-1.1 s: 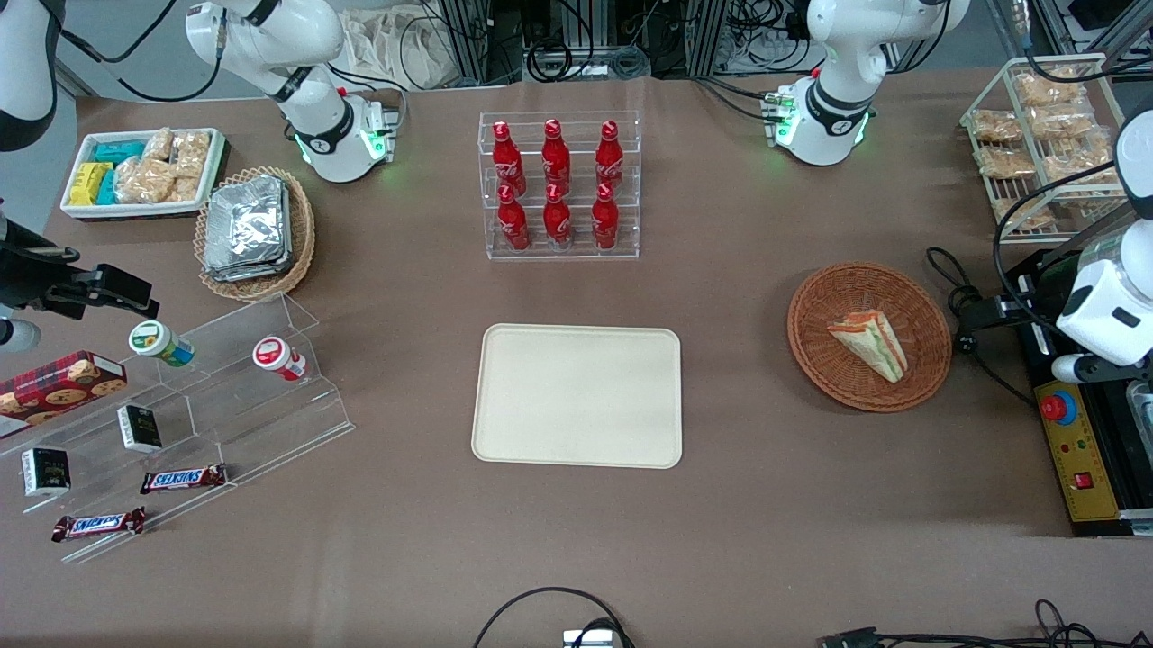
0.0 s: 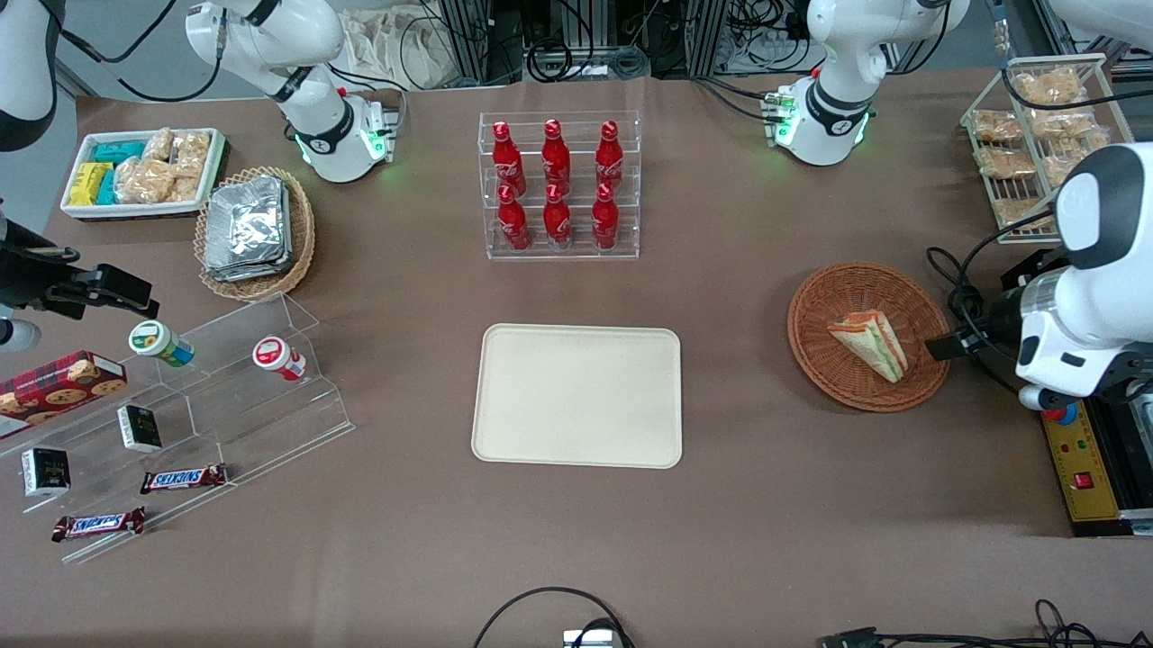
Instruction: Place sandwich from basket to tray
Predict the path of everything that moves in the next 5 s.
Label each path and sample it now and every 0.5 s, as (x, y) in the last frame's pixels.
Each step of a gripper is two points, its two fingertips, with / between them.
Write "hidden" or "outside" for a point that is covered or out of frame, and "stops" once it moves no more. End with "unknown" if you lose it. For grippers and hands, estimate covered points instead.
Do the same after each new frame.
wrapped triangular sandwich: (870, 342) (870, 342) (870, 342) (870, 342) (870, 342) (870, 343) (875, 352) (875, 368) (813, 401) hidden hidden
gripper: (931, 347)/(985, 320) (885, 364)/(921, 328) (857, 355)/(889, 320) (859, 353)/(890, 318) (861, 344)/(894, 309) (851, 355)/(880, 322) (868, 356)/(879, 342) (883, 368)/(892, 361) (767, 392)/(778, 390) (657, 385)/(667, 385) (645, 377)/(655, 377)

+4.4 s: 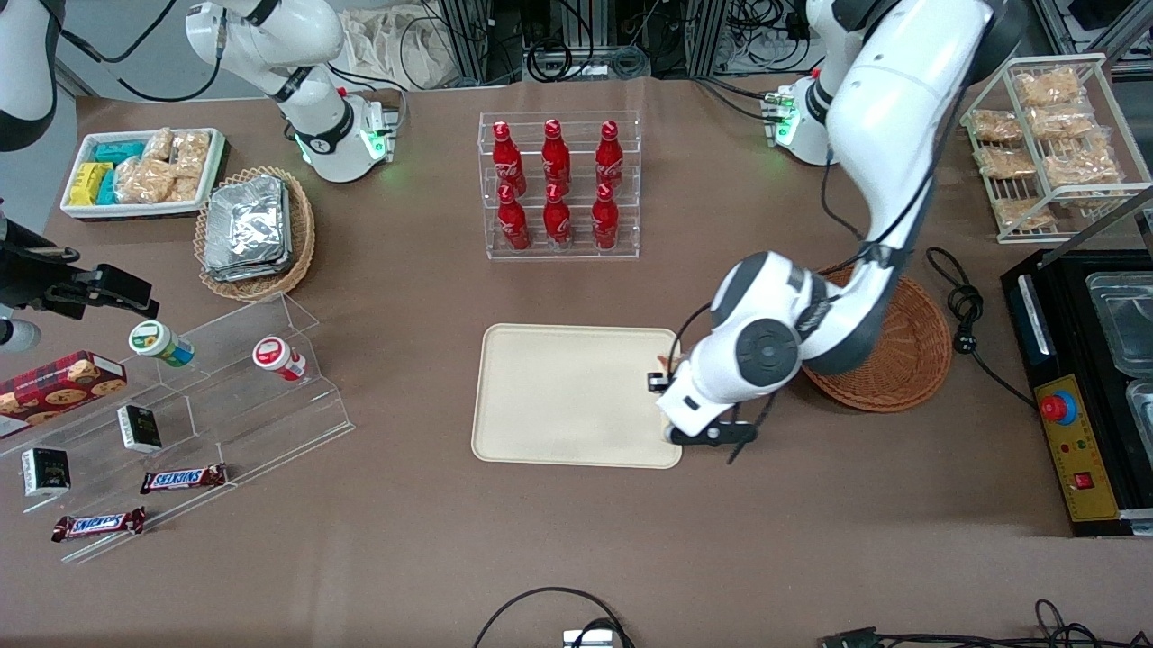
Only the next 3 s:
gripper: (674, 389)/(685, 389) (647, 378)/(657, 378) (638, 382)/(665, 380) (663, 391)/(713, 383) (738, 376)/(788, 359) (818, 333)/(871, 315) (883, 301)/(943, 288)

